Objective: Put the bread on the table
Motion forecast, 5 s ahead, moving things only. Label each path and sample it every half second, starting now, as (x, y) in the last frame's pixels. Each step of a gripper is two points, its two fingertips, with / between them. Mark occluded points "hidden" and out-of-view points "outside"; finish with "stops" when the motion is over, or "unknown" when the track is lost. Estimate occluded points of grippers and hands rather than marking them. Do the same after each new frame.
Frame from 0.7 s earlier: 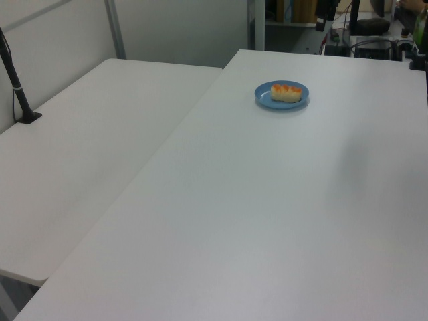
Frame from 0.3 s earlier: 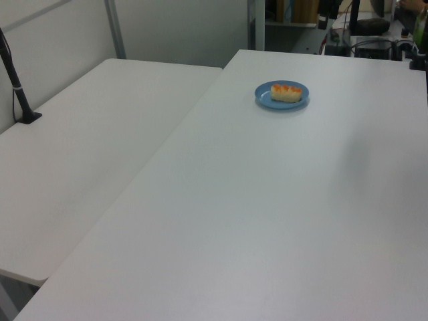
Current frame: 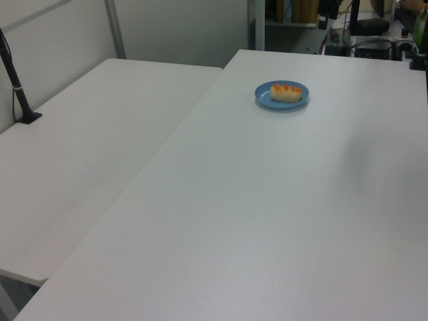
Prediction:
golden bread roll: (286, 93) (286, 93) (286, 93) (286, 93) (286, 93) (286, 93) (286, 93) (286, 93) (285, 87) (279, 87) (291, 110)
gripper: (332, 19)/(322, 29) (332, 19)/(321, 30) (332, 19)/(322, 29) (339, 11)/(327, 21) (329, 16)/(315, 26) (313, 55)/(299, 66) (301, 76)/(288, 88) (298, 88)/(289, 99) (295, 88)/(291, 92) (286, 85)/(284, 88) (287, 116)/(286, 118)

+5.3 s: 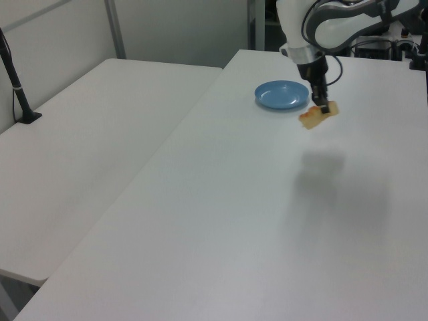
golden bread roll: (319, 115) (331, 151) (326, 154) (334, 153) (340, 156) stops
gripper: (323, 111)/(323, 113) (336, 146)/(336, 148) (332, 150)/(332, 156) (332, 139)/(329, 160) (332, 139)/(329, 159) (325, 93)/(316, 110) (341, 83)/(343, 103) (351, 106)/(359, 126) (349, 107)/(354, 127) (339, 50)/(332, 63) (340, 28)/(331, 38)

